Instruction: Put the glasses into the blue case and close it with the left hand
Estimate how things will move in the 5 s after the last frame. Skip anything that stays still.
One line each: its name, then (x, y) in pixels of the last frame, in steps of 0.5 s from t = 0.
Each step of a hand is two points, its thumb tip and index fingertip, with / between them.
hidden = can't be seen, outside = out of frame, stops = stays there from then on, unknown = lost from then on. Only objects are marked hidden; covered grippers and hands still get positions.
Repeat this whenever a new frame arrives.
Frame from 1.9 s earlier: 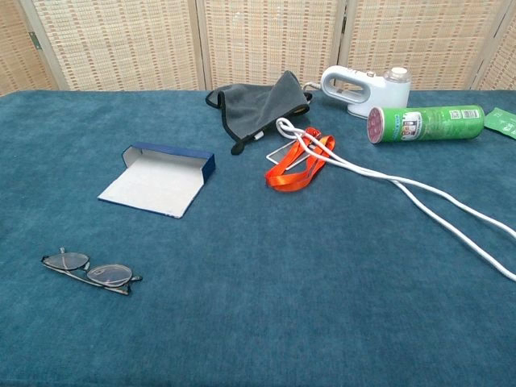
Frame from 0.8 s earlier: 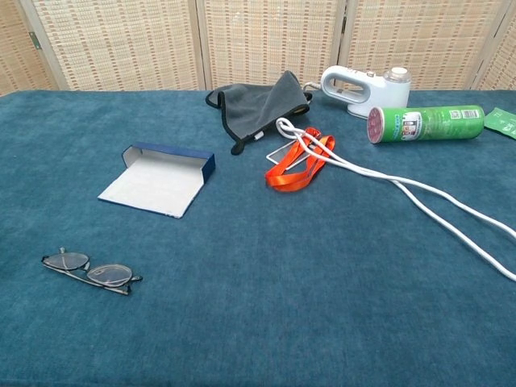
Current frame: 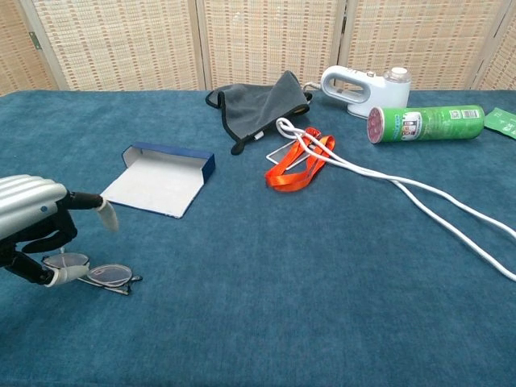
thin-framed glasses: (91, 271) (91, 271) (91, 271) (92, 269) (96, 256) (114, 223) (149, 189) (152, 170) (156, 175) (159, 181) (161, 179)
left robot hand: (86, 268)/(115, 229) (82, 284)/(106, 249) (90, 284)/(105, 258) (94, 274)/(103, 261) (96, 257)/(100, 249) (114, 223)/(113, 218) (147, 188)/(146, 183) (151, 168)/(150, 163) (155, 173)/(158, 161) (156, 180)/(175, 134) (157, 177)/(179, 117)

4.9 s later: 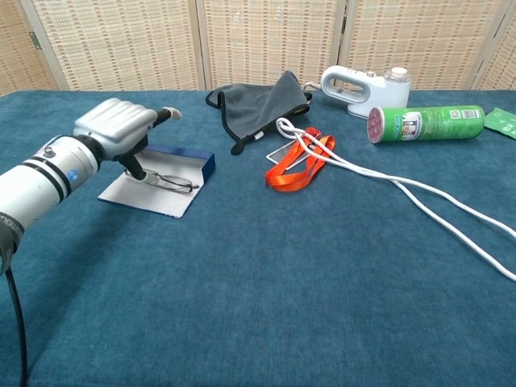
thin-framed glasses: (161, 181) (160, 175) (161, 173) (163, 169) (164, 166) (164, 166) (164, 166) (164, 166) (164, 165) (165, 160) (164, 149)
blue glasses case: (159, 178) (159, 178) (159, 178) (159, 178) (159, 178) (159, 178) (159, 178) (159, 178) (160, 177) (160, 171) (162, 157)
left robot hand: (157, 178)/(180, 118) (154, 172)/(175, 114) (164, 175)/(187, 117) (167, 170)/(188, 113) (165, 165)/(182, 109) (158, 183)/(180, 126) (156, 202)/(182, 145) (161, 215)/(187, 160) (164, 216)/(189, 161) (165, 205)/(178, 160) (163, 183)/(167, 150)

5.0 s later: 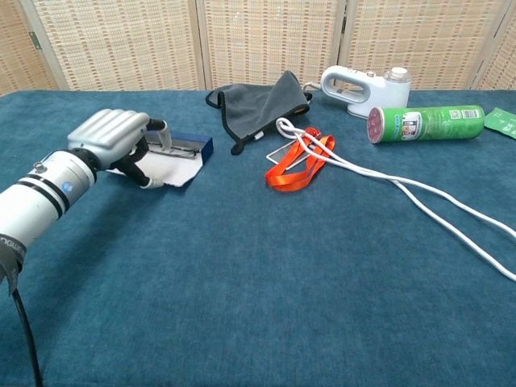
thin-framed glasses: (164, 149) (165, 142) (166, 135) (165, 134) (165, 134) (163, 134) (155, 141) (144, 162) (133, 174) stops
blue glasses case: (162, 157) (164, 147) (165, 138) (164, 135) (164, 135) (163, 136) (154, 143) (144, 163) (134, 177) (132, 177) (136, 173)
left robot hand: (163, 183)/(167, 150) (167, 170)/(169, 138) (169, 156)/(170, 126) (168, 144)/(172, 127) (172, 143)/(175, 135) (169, 146)/(169, 141) (155, 154)/(154, 150) (140, 172)/(140, 168) (121, 185)/(130, 172) (113, 184)/(120, 171) (114, 173)/(113, 168)

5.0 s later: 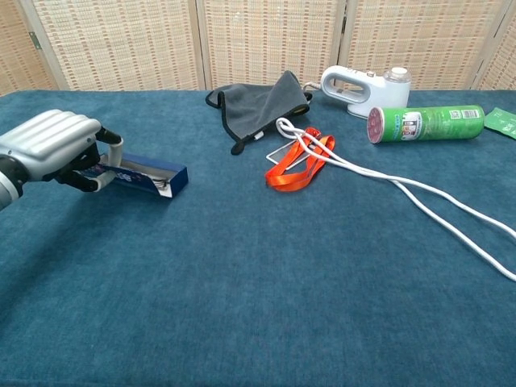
blue glasses case: (136, 173) (134, 175) (132, 169) (132, 159) (133, 159) (133, 160) (131, 160) (131, 160) (131, 160) (135, 163) (135, 164)
left robot hand: (114, 173)/(113, 168) (118, 165)/(118, 159) (126, 163)/(126, 155) (127, 151)/(127, 142) (125, 147)/(128, 137) (121, 146)/(132, 127) (117, 149)/(135, 118) (111, 168)/(133, 135) (111, 176)/(131, 141) (119, 176)/(129, 146) (111, 160)/(123, 112)

